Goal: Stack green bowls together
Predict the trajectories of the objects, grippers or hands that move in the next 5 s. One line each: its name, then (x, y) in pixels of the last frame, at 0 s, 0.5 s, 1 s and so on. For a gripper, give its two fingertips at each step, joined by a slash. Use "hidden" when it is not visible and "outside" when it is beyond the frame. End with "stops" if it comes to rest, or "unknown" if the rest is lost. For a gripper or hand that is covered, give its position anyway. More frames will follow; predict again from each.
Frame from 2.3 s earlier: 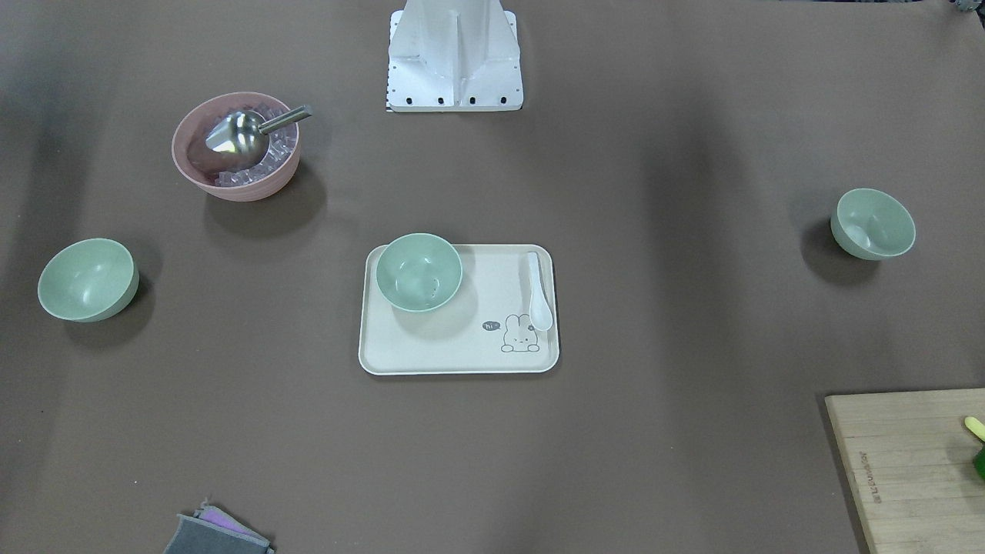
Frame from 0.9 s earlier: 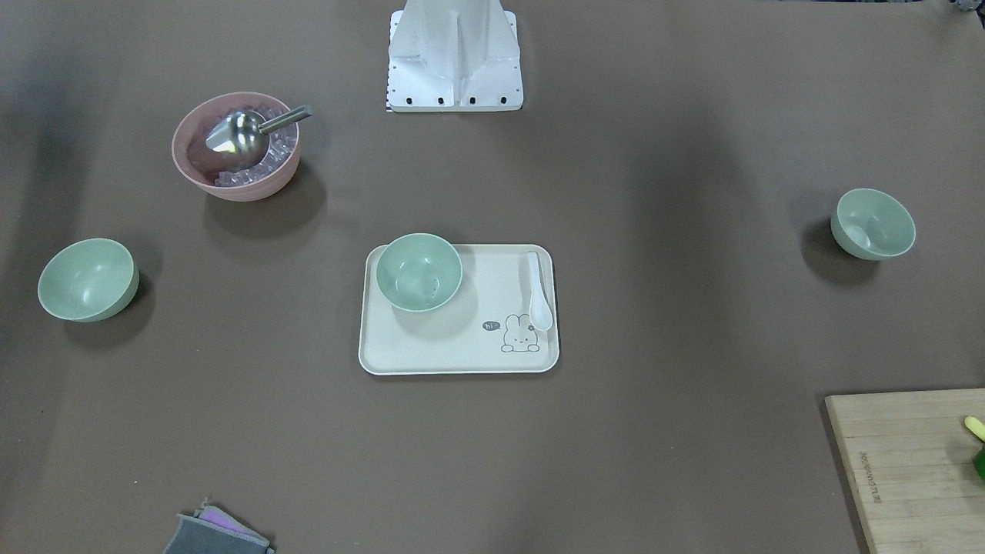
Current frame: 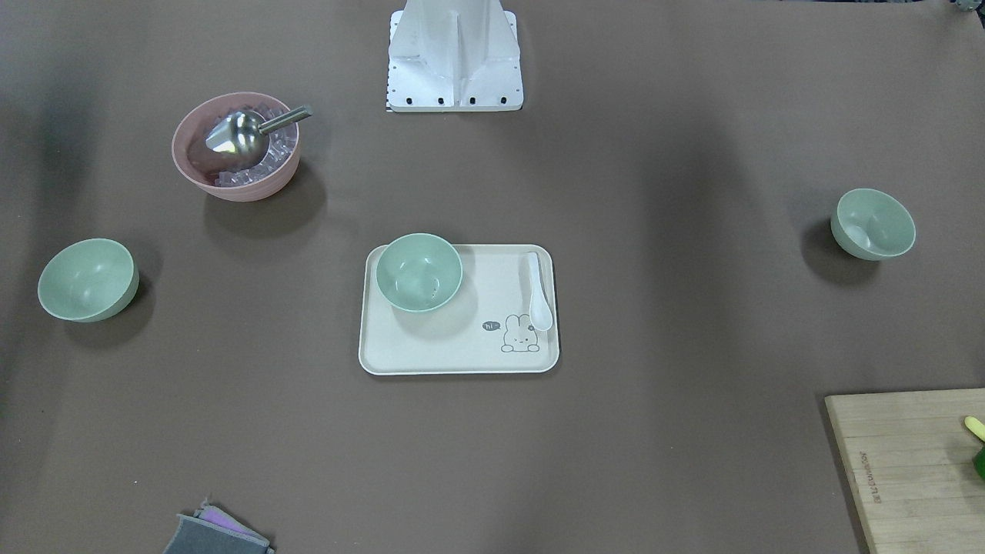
mint green bowl: (873, 225) (873, 225) (873, 225) (873, 225) (871, 223) (870, 222) (863, 221) (843, 220) (737, 224) (631, 229) (542, 240)
robot's left gripper: outside outside/(971, 207) outside/(934, 221) (961, 230)/(914, 223) (938, 231)/(902, 225) (924, 230)/(895, 224) (901, 228)/(899, 227) (879, 226)/(877, 225) (793, 225)/(791, 225) (649, 229)/(647, 228) (527, 226)/(524, 226)

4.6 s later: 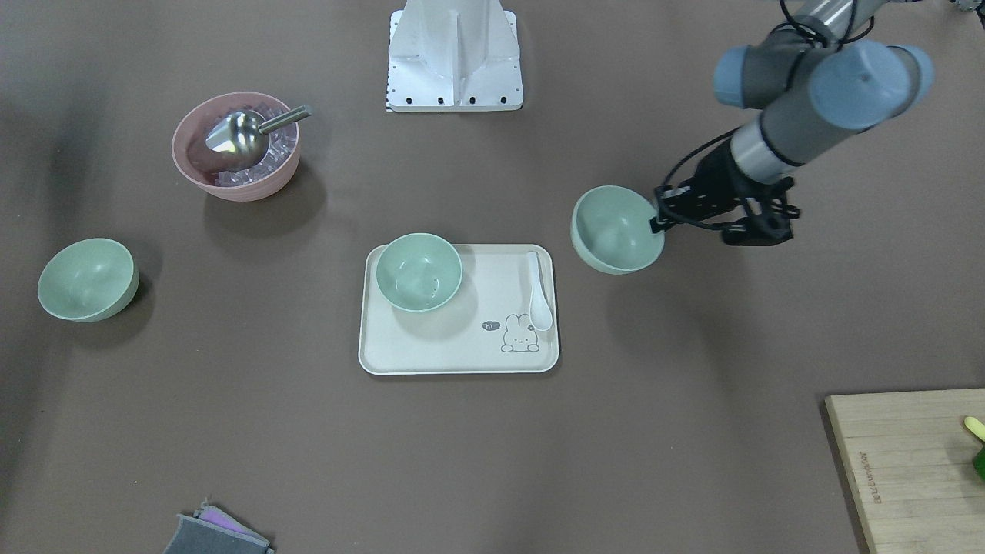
mint green bowl: (617, 229) (531, 241) (444, 253) (408, 260) stops
robot's left gripper: (629, 229)/(627, 229) (513, 228)/(511, 229) (454, 246)/(452, 246) (451, 252)/(449, 253) (452, 253)/(449, 253) (455, 254)/(452, 254) (455, 254)/(453, 255) (455, 254)/(453, 255) (455, 254)/(453, 254) (466, 257)/(442, 260) (514, 241)/(460, 246)

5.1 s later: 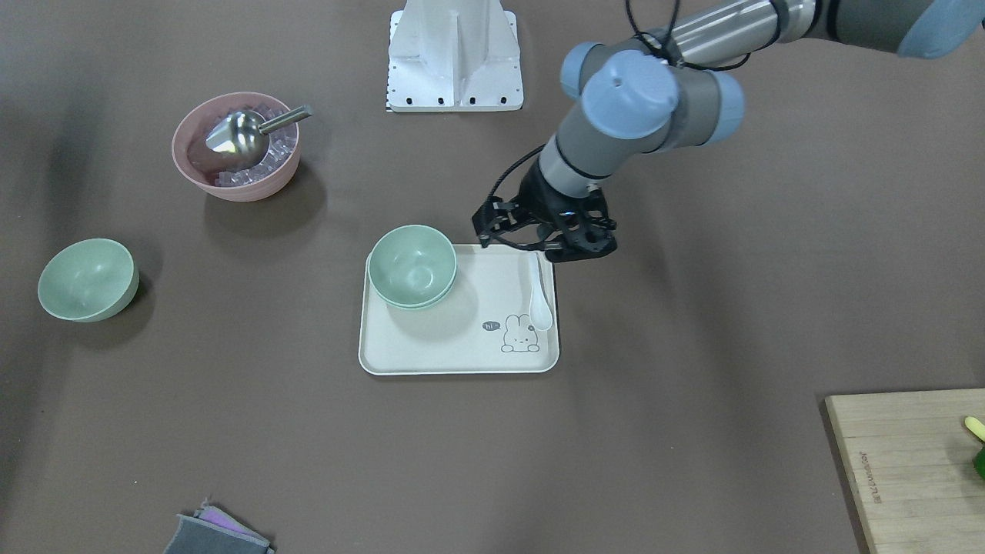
mint green bowl: (88, 280) (88, 280) (88, 280) (88, 280) (88, 280) (88, 280) (111, 281) (148, 282) (184, 283) (270, 276) (330, 266)
robot's left gripper: (539, 237)/(486, 241) (715, 228)/(664, 220) (850, 220)/(797, 206) (862, 219)/(810, 205) (863, 218)/(811, 205) (862, 218)/(810, 205) (863, 218)/(810, 204) (874, 218)/(822, 204) outside/(928, 197) outside outside
robot's right gripper: outside (0, 232)/outside (41, 273)/outside (69, 279)/(17, 282) (69, 283)/(34, 284) (61, 282)/(43, 283) (55, 283)/(51, 283) (71, 290)/(69, 290) (133, 282)/(130, 282) (242, 269)/(239, 268) (333, 255)/(330, 254)

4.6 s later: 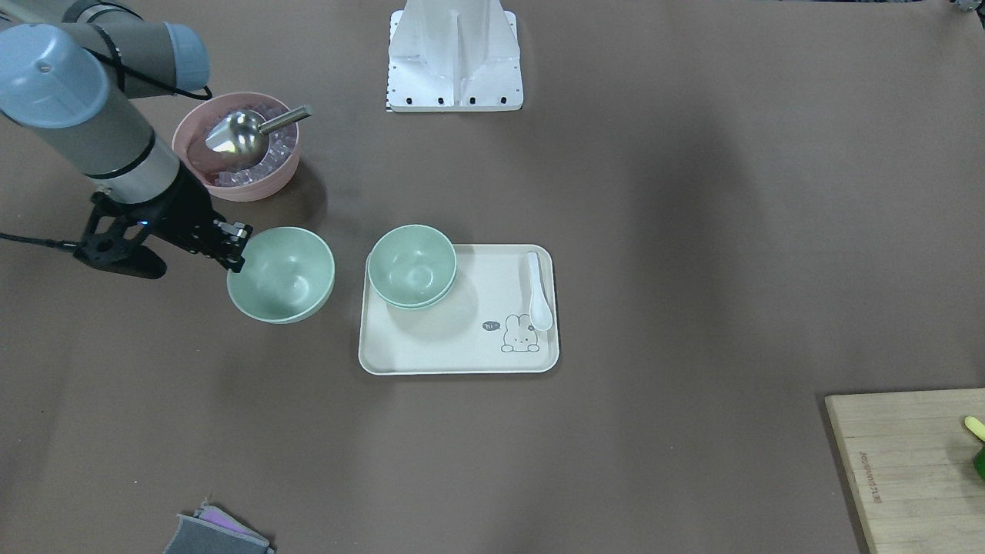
mint green bowl: (282, 275) (338, 265) (393, 254) (409, 258) stops
robot's right gripper: (255, 267)/(253, 267) (340, 252)/(337, 252) (362, 243)/(360, 242) (375, 249)/(373, 248) (375, 253)/(372, 252) (376, 252)/(373, 251) (375, 253)/(373, 252) (377, 255)/(375, 254) (378, 256)/(374, 255) (395, 260)/(351, 250) (362, 277)/(308, 267)

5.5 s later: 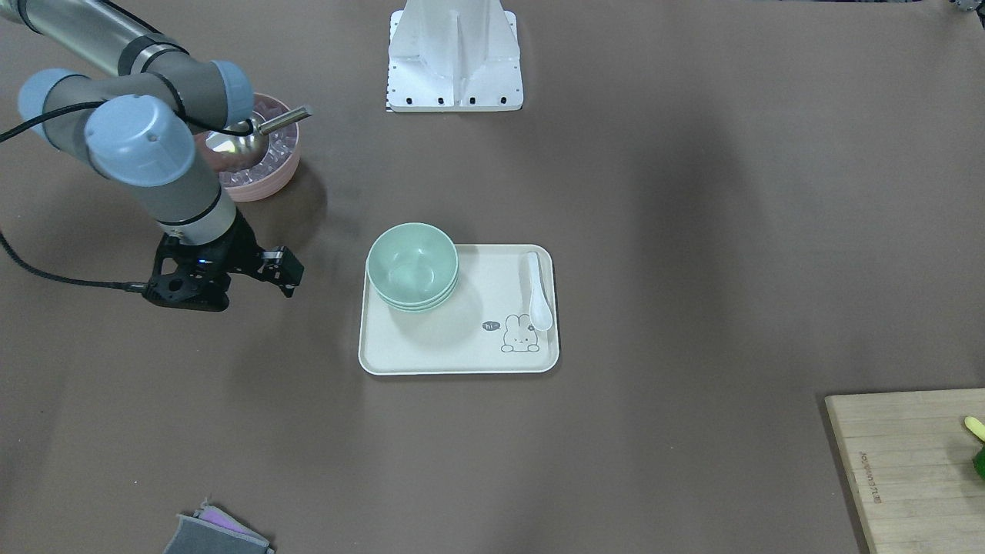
robot's right gripper: (265, 296)/(205, 293) (116, 299)/(48, 307) outside outside outside stops

